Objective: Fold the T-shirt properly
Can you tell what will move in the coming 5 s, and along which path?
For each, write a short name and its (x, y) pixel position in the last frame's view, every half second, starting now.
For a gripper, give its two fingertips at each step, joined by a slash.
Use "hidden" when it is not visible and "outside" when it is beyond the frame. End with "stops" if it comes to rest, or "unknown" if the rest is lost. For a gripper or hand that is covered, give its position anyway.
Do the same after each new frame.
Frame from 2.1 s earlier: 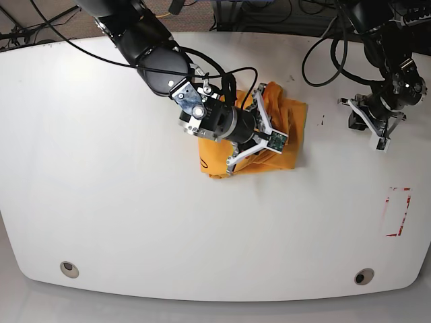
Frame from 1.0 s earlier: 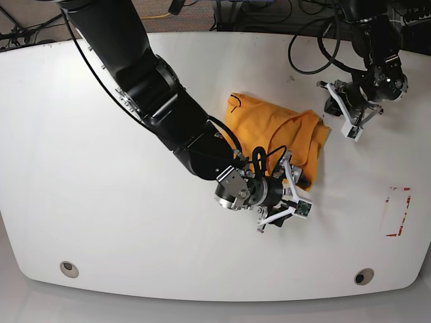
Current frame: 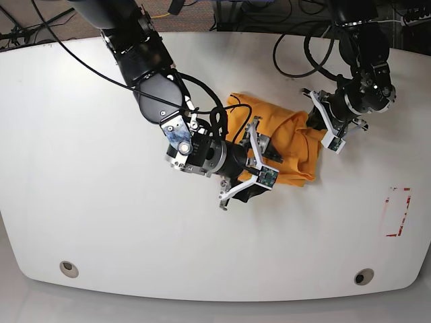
orange T-shirt: (271, 143) (271, 143) (271, 143) (270, 142) (269, 142) (269, 142) (271, 143) (277, 147) (283, 150) (291, 153) (291, 153)
robot's left gripper: (314, 131)/(310, 129) (366, 132)/(362, 130) (384, 125)/(380, 124) (360, 124)/(357, 123) (307, 149)/(303, 146) (297, 144)/(293, 142) (304, 145)/(300, 144) (311, 157)/(307, 156) (324, 161)/(320, 160) (338, 176)/(334, 175) (334, 167)/(330, 166)
robot's right gripper: (278, 166)/(267, 189) (293, 140)/(285, 162) (303, 133)/(295, 154) (312, 175)/(304, 198) (255, 198)/(241, 217) (240, 175)/(235, 182) (242, 161)/(237, 167) (243, 160)/(237, 165) (235, 166)/(229, 172) (224, 174)/(218, 181) (237, 166)/(231, 171)

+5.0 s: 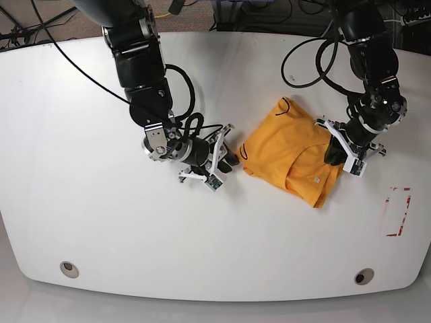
orange T-shirt: (291, 153) (324, 149) (319, 152) (315, 155) (315, 155) (317, 155) (381, 144) (424, 127) stops
robot's left gripper: (334, 167)/(330, 166) (332, 169)/(328, 168) (333, 175)/(324, 173) (303, 191)/(292, 188) (308, 176)/(297, 172) (323, 161)/(313, 160) (391, 146)/(382, 146) (430, 135)/(421, 134) (420, 171)/(409, 167) (340, 156)/(327, 153) (315, 93)/(305, 90)
robot's right gripper: (237, 166)/(231, 171) (285, 117)/(280, 123) (286, 110)/(281, 118) (268, 120)/(263, 127) (259, 128)/(253, 135) (238, 132)/(232, 138) (230, 132)/(223, 138) (234, 129)/(227, 135) (207, 142)/(200, 148) (153, 148)/(145, 152) (137, 88)/(129, 91)

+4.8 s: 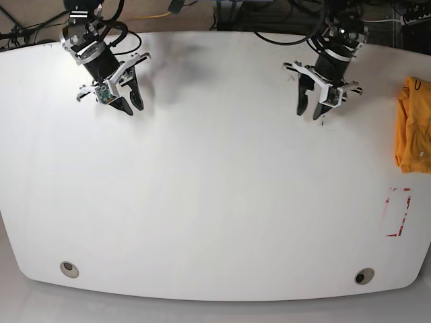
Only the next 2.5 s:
robot's left gripper: (319, 121)/(306, 117) (311, 42)/(302, 40) outside outside (306, 1)/(299, 1) (305, 11)/(298, 11)
robot's right gripper: (141, 112)/(133, 116) (134, 48)/(126, 50) outside outside outside (153, 14)/(147, 14)

